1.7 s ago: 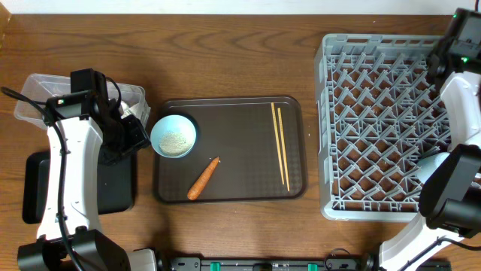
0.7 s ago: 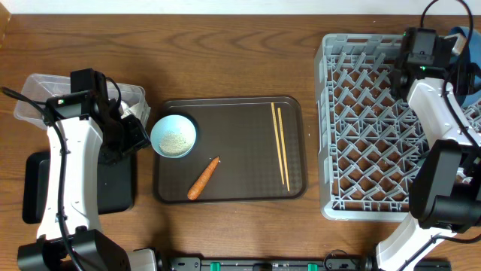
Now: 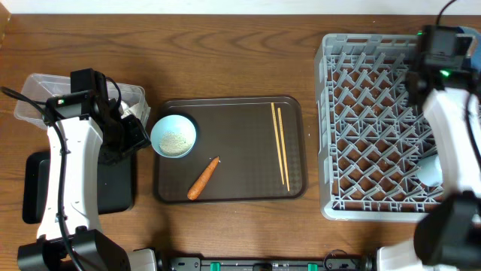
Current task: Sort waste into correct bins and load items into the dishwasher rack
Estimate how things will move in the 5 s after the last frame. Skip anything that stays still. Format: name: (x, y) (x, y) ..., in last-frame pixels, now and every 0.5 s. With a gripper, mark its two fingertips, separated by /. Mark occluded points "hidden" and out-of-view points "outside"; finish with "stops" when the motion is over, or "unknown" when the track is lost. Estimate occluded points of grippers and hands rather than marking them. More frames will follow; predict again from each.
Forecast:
wooden chopstick: (277, 144) (277, 144) (277, 144) (277, 144) (277, 144) (276, 144) (274, 145) (278, 142) (324, 139) (338, 144) (336, 148)
robot's left gripper: (128, 155)/(148, 144) (139, 151)/(161, 142) stops
robot's right gripper: (445, 81)/outside (339, 102)/(378, 98) (257, 118)/(280, 112) (259, 128)/(281, 125) (256, 133)/(277, 130) (260, 139)/(281, 136) (270, 139)/(274, 139) (275, 142)/(275, 142) (330, 121)/(330, 121) (339, 134)/(342, 134) (332, 134)/(345, 134)

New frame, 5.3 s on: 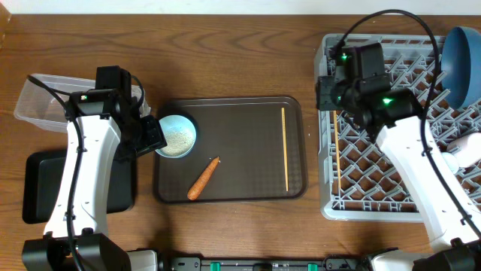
wooden chopstick: (285, 149) (285, 150) (285, 150) (305, 133) (330, 119) (336, 138) (339, 147) stops
robot's left gripper: (140, 153)/(163, 144) (140, 153)/(163, 144) (140, 153)/(163, 144) (140, 153)/(163, 144) (140, 153)/(163, 144) (140, 153)/(163, 144) (140, 153)/(163, 144) (160, 140)/(183, 135) (179, 125)/(202, 121) (191, 133)/(212, 130) (196, 135)/(210, 134)
robot's right gripper: (314, 88)/(331, 87) (273, 132)/(288, 129) (282, 139)/(283, 139) (288, 122)/(288, 122) (339, 115)/(340, 115) (339, 130)/(345, 130) (332, 131)/(346, 132) (306, 119)/(329, 113) (296, 130)/(315, 123) (299, 133)/(319, 126) (299, 133)/(319, 126)

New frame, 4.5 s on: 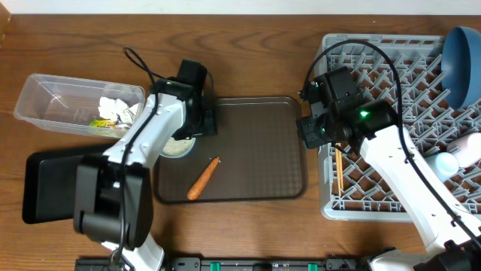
small light blue bowl: (174, 136) (179, 135) (182, 136) (166, 141) (140, 147) (114, 153) (104, 155) (102, 152) (99, 149) stops
white rice: (175, 143) (179, 142) (182, 143) (165, 148) (138, 153) (111, 158) (100, 162) (100, 170) (99, 178) stops
robot's left gripper: (191, 133)/(212, 130) (196, 135)/(211, 134) (206, 139)/(208, 138) (192, 140)/(193, 140) (151, 140)/(152, 140) (126, 139)/(127, 138) (115, 139)/(115, 138) (99, 133)/(99, 133) (94, 133)/(94, 133) (91, 136)/(91, 135) (90, 136)/(90, 135)
robot's right gripper: (299, 133)/(319, 126) (299, 133)/(319, 126) (300, 134)/(320, 127) (300, 134)/(320, 127) (301, 134)/(320, 128) (302, 136)/(321, 130) (303, 138)/(322, 131) stops

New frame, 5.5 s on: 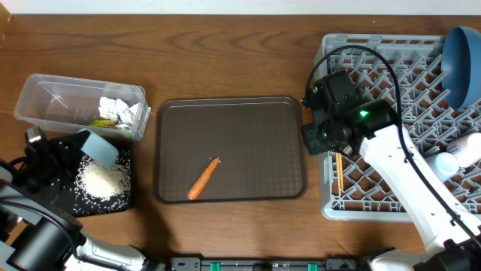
small light blue bowl: (98, 148) (98, 147) (121, 146) (167, 143) (205, 133) (227, 141) (238, 150) (242, 152) (248, 148) (262, 123) hidden
robot's left gripper: (89, 134)/(89, 133) (88, 133)/(88, 133) (103, 134)/(103, 134) (177, 133)/(177, 133) (216, 124)/(216, 124) (247, 148)/(247, 148) (248, 151)/(261, 155) (150, 127)/(172, 121) (130, 132)/(153, 122) stops
robot's right gripper: (305, 142)/(323, 136) (305, 142)/(324, 136) (306, 142)/(324, 136) (307, 141)/(325, 135) (307, 141)/(325, 135) (307, 137)/(327, 133) (307, 130)/(328, 128) (277, 122)/(298, 118) (259, 146)/(272, 143) (271, 134)/(271, 134) (375, 72)/(375, 72)

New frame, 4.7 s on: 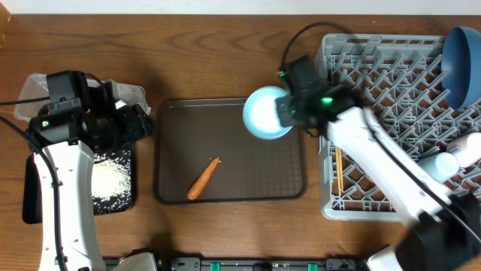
small light blue bowl: (268, 113) hidden (431, 66) (413, 78) (392, 90) stops
robot's left gripper: (130, 133)/(153, 122) (131, 133)/(153, 122) (131, 133)/(153, 123) (131, 134)/(153, 123) (131, 134)/(153, 124) (131, 134)/(153, 124) (146, 139)/(169, 130) (195, 172)/(214, 145) (200, 183)/(210, 152) (203, 193)/(212, 163) (197, 192)/(204, 162)
robot's right gripper: (294, 105)/(294, 105) (428, 64)/(428, 64) (448, 67)/(448, 67) (427, 74)/(427, 74) (386, 88)/(405, 79) (372, 102)/(400, 94) (323, 99)/(357, 95) (313, 112)/(345, 104) stops

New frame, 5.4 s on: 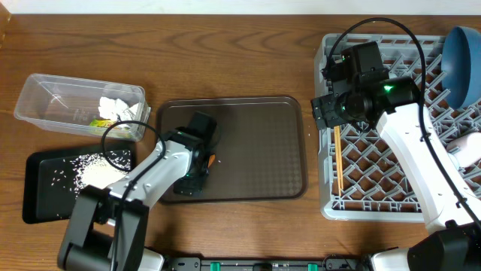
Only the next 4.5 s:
orange carrot: (198, 175) (197, 175) (196, 176) (192, 179) (169, 168) (125, 170) (95, 177) stops
robot's left gripper: (192, 191)/(199, 164) (191, 188)/(198, 169) (186, 183)/(193, 170) (185, 179)/(189, 173) (159, 166)/(164, 159) (91, 175)/(93, 167) (83, 180)/(85, 172) (82, 184)/(86, 170) (82, 197)/(88, 181) (77, 224)/(77, 221)

